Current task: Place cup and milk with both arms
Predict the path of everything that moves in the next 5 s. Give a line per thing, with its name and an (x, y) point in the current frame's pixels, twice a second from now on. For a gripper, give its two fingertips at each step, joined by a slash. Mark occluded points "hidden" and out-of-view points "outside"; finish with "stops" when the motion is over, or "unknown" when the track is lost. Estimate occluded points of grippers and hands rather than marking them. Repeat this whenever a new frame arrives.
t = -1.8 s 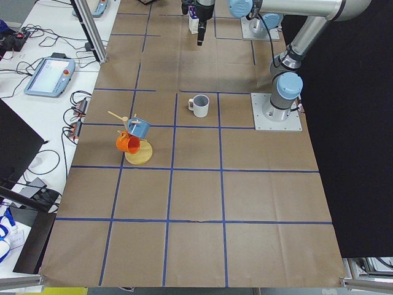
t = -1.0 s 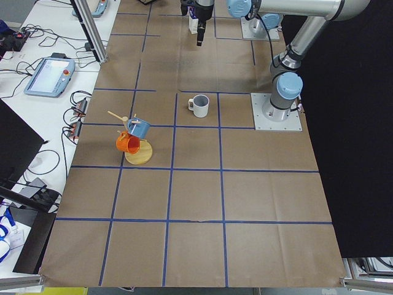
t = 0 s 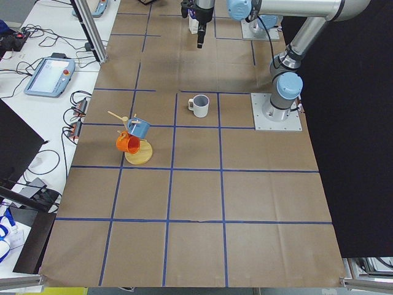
white mug: (200, 106) (200, 106) (200, 106) (200, 106) (200, 106) (200, 106) (200, 106) (200, 106) (196, 102) (184, 88) (174, 77)
right gripper: (200, 48)/(200, 43) (200, 66)/(201, 61) (201, 85)/(201, 79) (201, 98)/(201, 91) (201, 106)/(201, 99) (200, 114)/(200, 106) (201, 115)/(201, 108) (201, 114)/(201, 109) (197, 107)/(197, 105) (185, 93)/(185, 90) (175, 81)/(175, 79)

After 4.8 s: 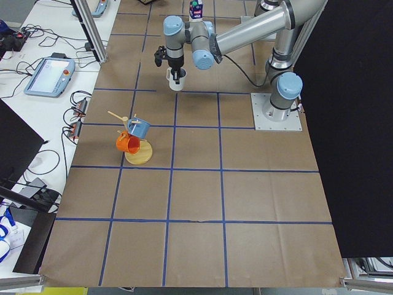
white mug: (176, 79) (169, 73) (162, 66) (157, 61) stops
right gripper: (177, 84)/(177, 81) (170, 77)/(170, 74) (163, 70)/(163, 68) (158, 65)/(158, 63) (158, 66)/(158, 62) (158, 67)/(158, 62) (158, 58)/(158, 53) (173, 49)/(174, 45) (195, 42)/(196, 38) (201, 44)/(202, 39) (202, 48)/(202, 43)

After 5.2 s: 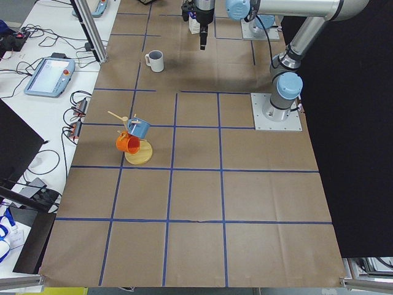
blue and white milk carton: (195, 17) (195, 17) (194, 17) (191, 17) (177, 16) (164, 16) (161, 26) (157, 35) (155, 39) stops
left gripper: (194, 7)/(195, 2) (194, 7)/(194, 3) (193, 7)/(194, 3) (189, 7)/(190, 3) (175, 6)/(177, 2) (162, 6)/(164, 2) (157, 17)/(159, 12) (151, 27)/(155, 22) outside outside outside

